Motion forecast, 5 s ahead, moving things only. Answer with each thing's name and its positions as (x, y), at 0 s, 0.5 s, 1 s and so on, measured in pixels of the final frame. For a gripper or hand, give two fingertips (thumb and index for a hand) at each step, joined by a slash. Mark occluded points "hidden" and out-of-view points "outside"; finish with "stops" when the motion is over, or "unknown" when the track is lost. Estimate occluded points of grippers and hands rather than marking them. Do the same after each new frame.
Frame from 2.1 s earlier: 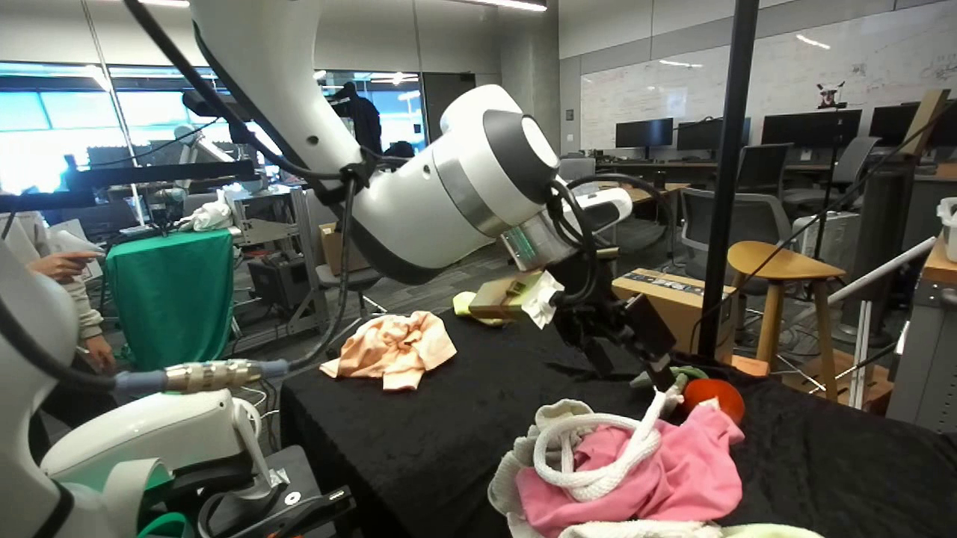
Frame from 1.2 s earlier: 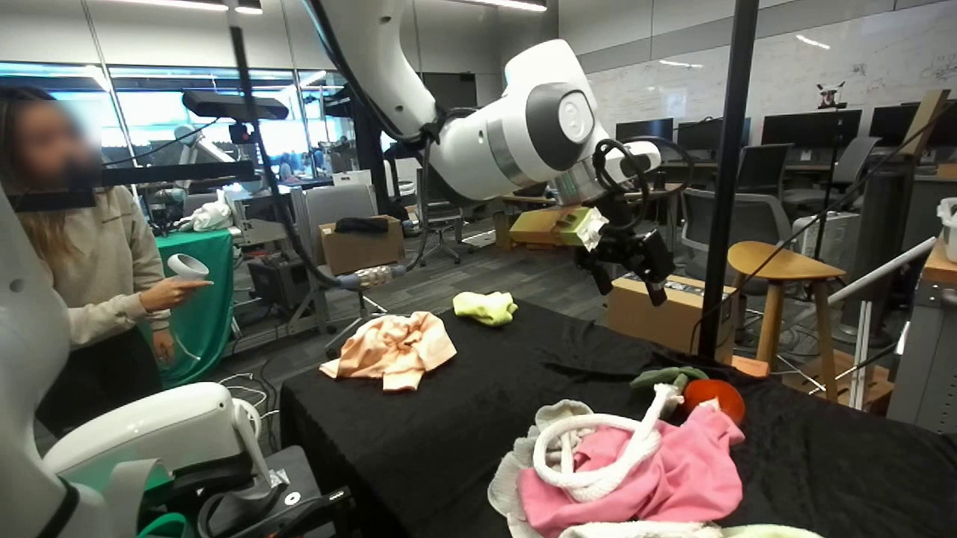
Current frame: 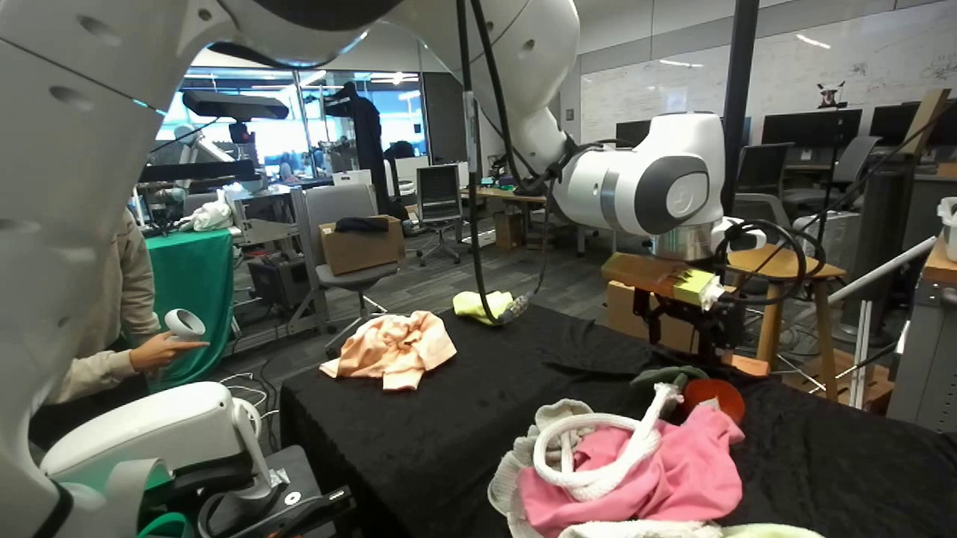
red plush toy: (713, 403) (713, 403) (713, 403) (713, 403) (713, 403) (716, 405) (713, 401) (700, 397) (680, 399) (669, 414) (668, 429)
dark green plush toy: (667, 381) (667, 381) (667, 381) (667, 381) (667, 381) (668, 381) (666, 379) (654, 378) (633, 383) (624, 401) (623, 414)
hand on the left: (181, 335)/(208, 344) (173, 346)/(203, 355) (167, 352)/(197, 365) (170, 355)/(200, 366) (165, 353)/(191, 365) (160, 343)/(181, 354) (143, 327)/(163, 337) (121, 311)/(139, 319) (113, 322)/(132, 330) (98, 337)/(116, 344) (96, 337)/(116, 343)
hand on the right: outside outside outside outside outside (157, 368)/(167, 377) (160, 362)/(173, 374) (167, 360)/(183, 370) stops
gripper: (710, 365)/(656, 343) (736, 387)/(677, 362) (738, 404)/(678, 376) (732, 413)/(673, 383) (733, 416)/(676, 388) (716, 409)/(694, 398) (701, 398)/(696, 396) (686, 388)/(681, 386) (654, 386)/(649, 383) (658, 422)/(653, 420) (663, 450)/(658, 446)

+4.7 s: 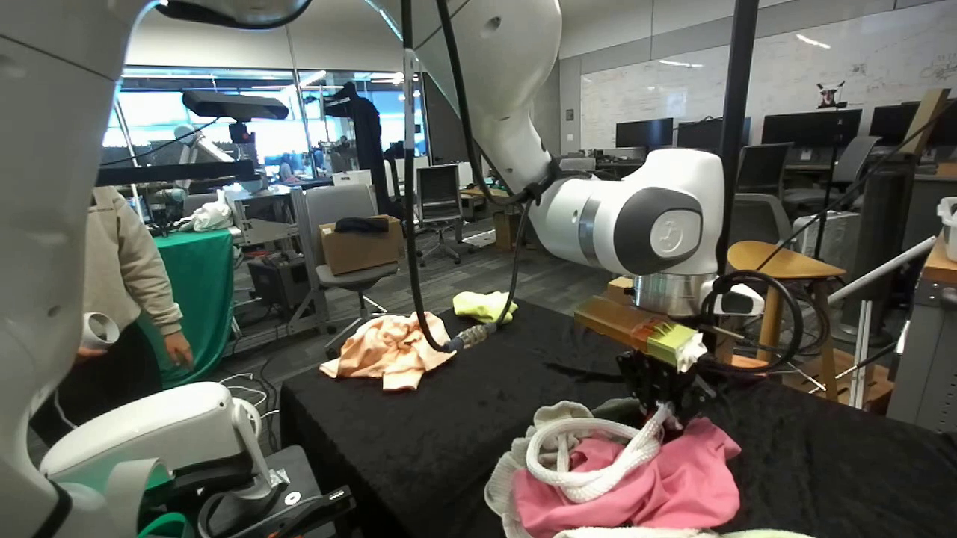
hand on the left: (90, 345)/(106, 351) (101, 330)/(125, 337) (115, 303)/(142, 311) (135, 284)/(163, 292) (163, 280)/(189, 286) (190, 276)/(214, 280) (207, 267)/(229, 271) (218, 265)/(237, 268) (225, 264)/(243, 268) (231, 263)/(249, 266) (234, 264)/(251, 266)
hand on the right: (173, 356)/(188, 368) (172, 356)/(187, 367) (172, 354)/(187, 365) (157, 356)/(173, 368) (124, 362)/(142, 374) (95, 367)/(114, 379) (105, 360)/(120, 374) (104, 359)/(118, 374) stops
gripper: (659, 439)/(654, 436) (665, 451)/(653, 443) (676, 437)/(630, 408) (663, 381)/(609, 356) (585, 342)/(539, 327) (535, 343)/(493, 332) (502, 330)/(463, 323) (494, 317)/(457, 313) (497, 309)/(461, 306) (493, 306)/(459, 303) (493, 301)/(460, 298)

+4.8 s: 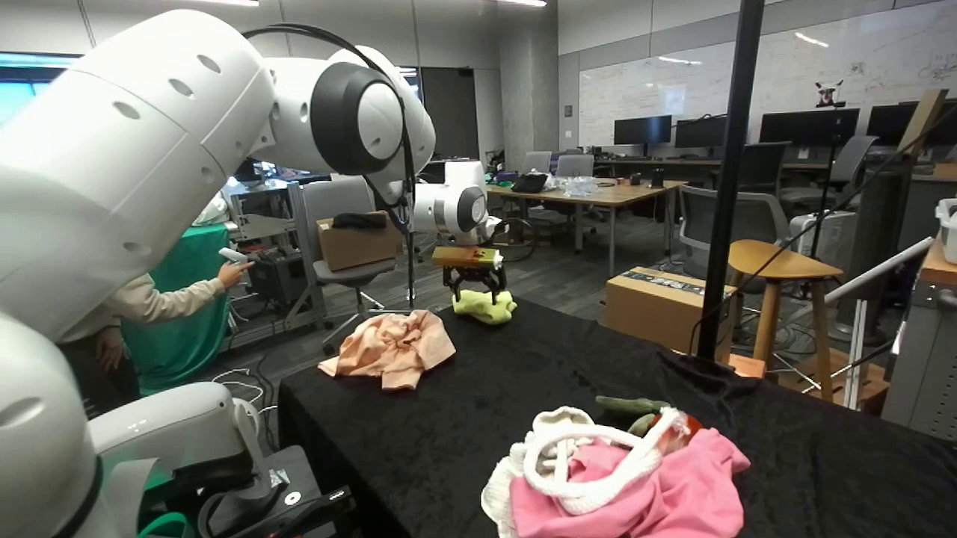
yellow cloth: (484, 308) (484, 308) (484, 308) (487, 305) (487, 304) (487, 301) (507, 285) (555, 290) (592, 324) (628, 360) (655, 398)
hand on the left: (235, 263)/(253, 265) (232, 266)/(250, 269) (230, 269)/(247, 272) (230, 269)/(246, 272) (225, 264)/(240, 268) (216, 236)/(234, 238) (199, 230)/(217, 233) (144, 234)/(166, 237) (107, 254)/(131, 259) (73, 274)/(99, 280) (76, 281)/(101, 288)
hand on the right: (100, 356)/(114, 369) (99, 356)/(112, 369) (97, 356)/(111, 369) (97, 356)/(111, 369) (102, 353)/(115, 367) (114, 349)/(125, 362) (120, 345)/(130, 359) (120, 349)/(130, 364) stops
gripper: (492, 302)/(459, 299) (498, 303)/(465, 300) (503, 307)/(475, 306) (495, 307)/(488, 306) (492, 309)/(490, 309) (494, 295)/(492, 295) (513, 262)/(511, 262) (554, 249)/(552, 249) (605, 270)/(602, 270) (626, 337)/(623, 336) (655, 388)/(652, 387)

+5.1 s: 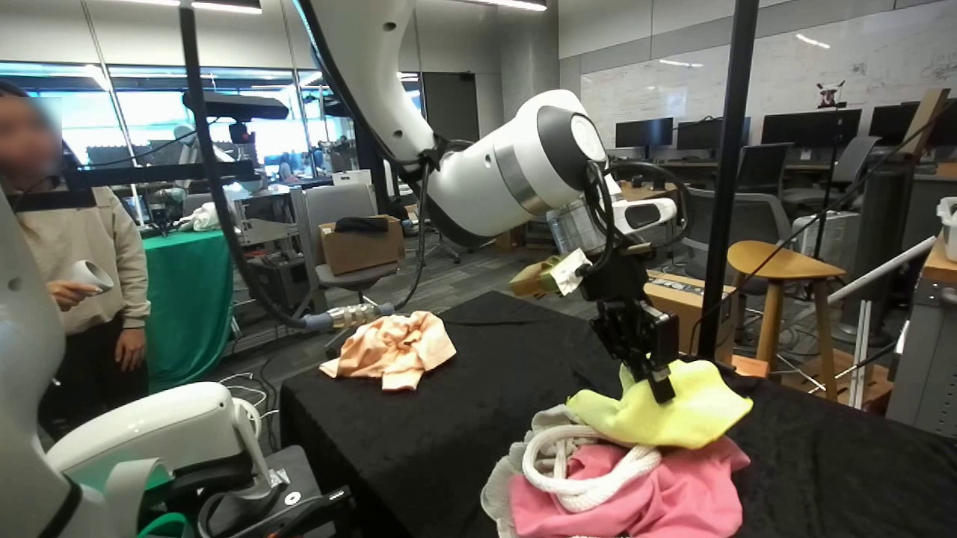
hand on the left: (76, 282)/(102, 290) (94, 252)/(120, 256) (136, 248)/(162, 253) (154, 251)/(180, 257) (163, 252)/(190, 260) (164, 252)/(190, 260) (164, 259)/(190, 269) (163, 266)/(190, 278) (164, 269)/(190, 281) stops
gripper: (663, 398)/(653, 395) (682, 391)/(642, 382) (628, 317)/(588, 318) (530, 311)/(498, 311) (452, 329)/(425, 318) (423, 323)/(395, 307) (411, 332)/(384, 312) (407, 344)/(382, 321) (407, 348)/(385, 323) (410, 344)/(389, 318) (412, 345)/(392, 320)

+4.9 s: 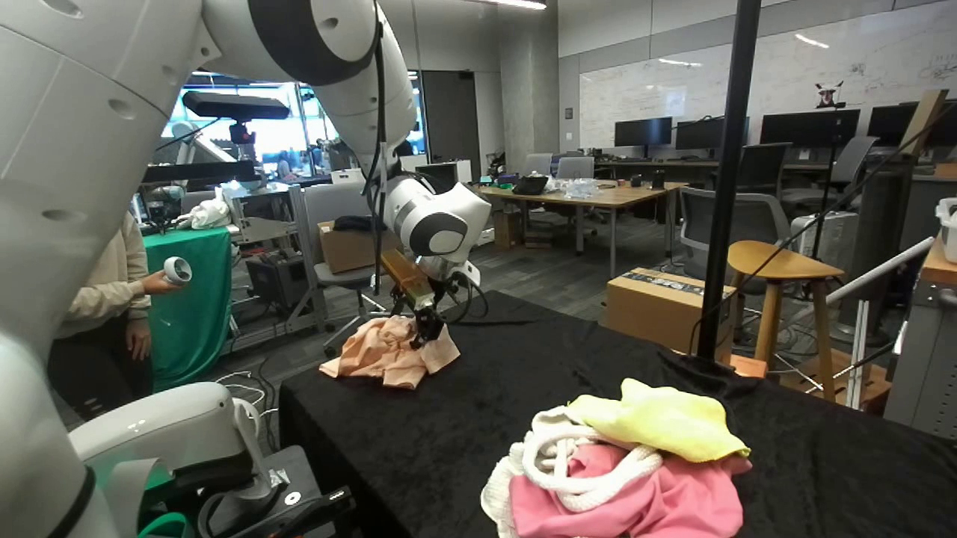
peach cloth: (393, 351) (393, 353) (396, 346) (436, 324) (482, 301) (528, 277) (577, 248) (644, 265) (698, 327) (702, 421) (681, 454)
hand on the left: (165, 273)/(187, 285) (167, 273)/(187, 287) (162, 268)/(180, 283) (131, 254)/(149, 266) (95, 239)/(113, 246) (59, 224)/(77, 227) (28, 214)/(45, 220) (18, 222)/(37, 227) (22, 239)/(46, 247) outside outside
gripper: (412, 345)/(392, 318) (403, 341)/(395, 330) (397, 324)/(396, 323) (426, 288)/(425, 287) (474, 253)/(474, 250) (524, 221)/(523, 219) (563, 182)/(561, 179) (623, 184)/(621, 183) (677, 244)/(675, 243) (704, 358)/(702, 356) (643, 383)/(641, 382)

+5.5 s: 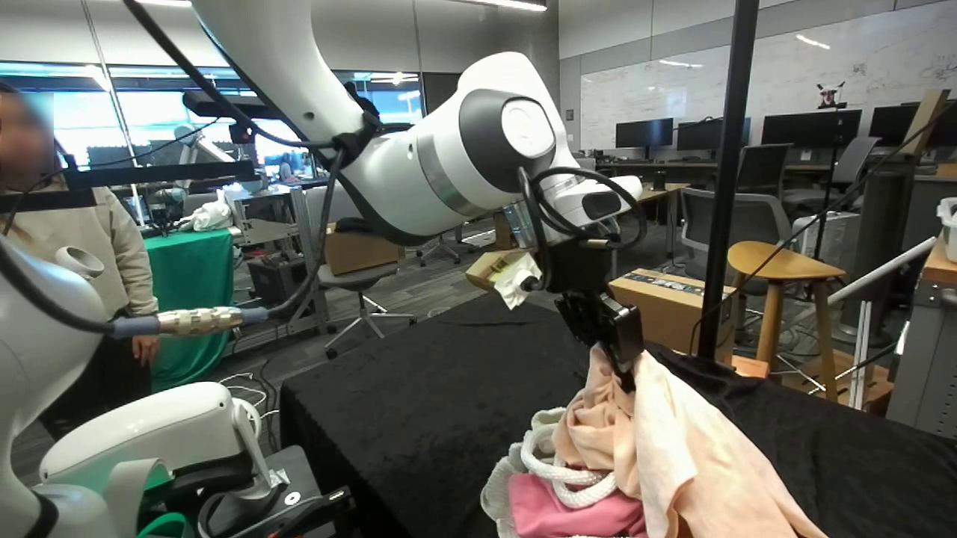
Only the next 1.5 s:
hand on the left: outside (60, 241)/(85, 244) (35, 224)/(59, 228) outside
gripper: (631, 386)/(615, 377) (669, 379)/(624, 356) (684, 331)/(634, 314) (575, 271)/(533, 255)

